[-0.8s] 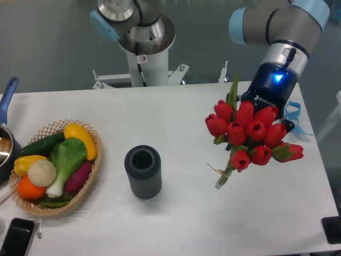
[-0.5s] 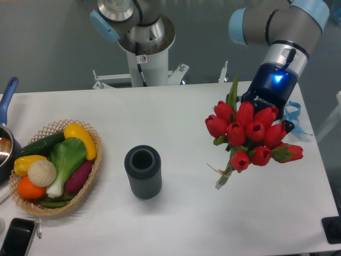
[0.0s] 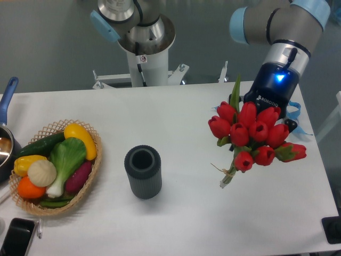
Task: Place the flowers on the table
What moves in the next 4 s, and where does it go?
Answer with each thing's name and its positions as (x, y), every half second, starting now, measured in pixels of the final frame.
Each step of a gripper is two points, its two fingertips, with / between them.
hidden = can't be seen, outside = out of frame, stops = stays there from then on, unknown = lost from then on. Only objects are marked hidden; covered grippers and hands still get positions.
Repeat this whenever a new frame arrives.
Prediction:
bouquet of red tulips: (253, 135) (249, 150) (240, 166) (223, 182) (215, 196) (212, 205) (211, 210) stops
gripper: (251, 157)/(231, 148) (261, 162)/(241, 155) (250, 172)/(232, 167) (240, 180)/(227, 175) (231, 191)/(219, 185) (225, 202)/(214, 195) (232, 205)/(207, 190) (256, 206)/(224, 193) (303, 172)/(264, 162)

